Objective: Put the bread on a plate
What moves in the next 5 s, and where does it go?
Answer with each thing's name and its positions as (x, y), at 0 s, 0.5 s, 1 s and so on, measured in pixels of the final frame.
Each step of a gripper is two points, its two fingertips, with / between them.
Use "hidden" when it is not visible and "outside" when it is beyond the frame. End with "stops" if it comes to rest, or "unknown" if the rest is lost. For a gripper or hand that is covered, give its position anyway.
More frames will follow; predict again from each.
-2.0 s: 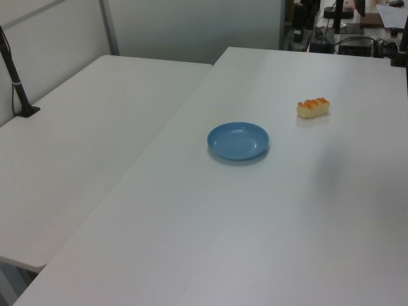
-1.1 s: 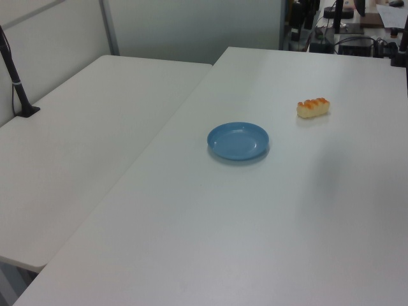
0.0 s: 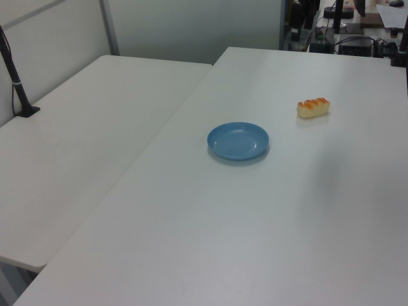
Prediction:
gripper: (307, 29)/(295, 40) (307, 29)/(295, 40) (307, 29)/(295, 40) (307, 29)/(295, 40) (307, 30)/(295, 41) (307, 29)/(295, 41) (307, 29)/(295, 40) (312, 31)/(299, 42) (321, 45)/(315, 56) (320, 58)/(322, 70) (320, 65)/(329, 77)

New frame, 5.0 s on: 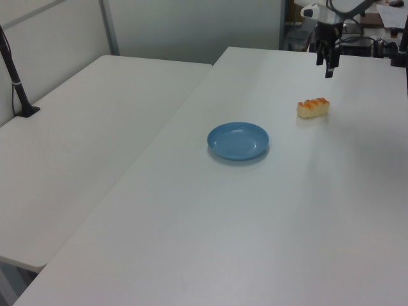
bread roll with orange top: (313, 108) (313, 108) (313, 108) (313, 108) (312, 108) (311, 105) (307, 96) (293, 90) (268, 104) (247, 121) (238, 130)
gripper: (320, 66)/(329, 78) (311, 83)/(322, 95) (309, 90)/(320, 102) (308, 95)/(319, 107) (309, 101)/(317, 110) (309, 104)/(314, 110) (306, 92)/(310, 98) (293, 81)/(294, 87) (269, 102)/(267, 108) (250, 117)/(244, 123) (241, 127)/(234, 133)

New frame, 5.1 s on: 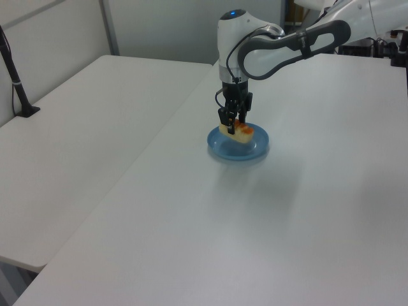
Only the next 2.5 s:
gripper: (242, 126)/(233, 133) (245, 117)/(228, 129) (268, 57)/(250, 68) (314, 10)/(302, 21) (313, 14)/(301, 25) (307, 21)/(295, 31)

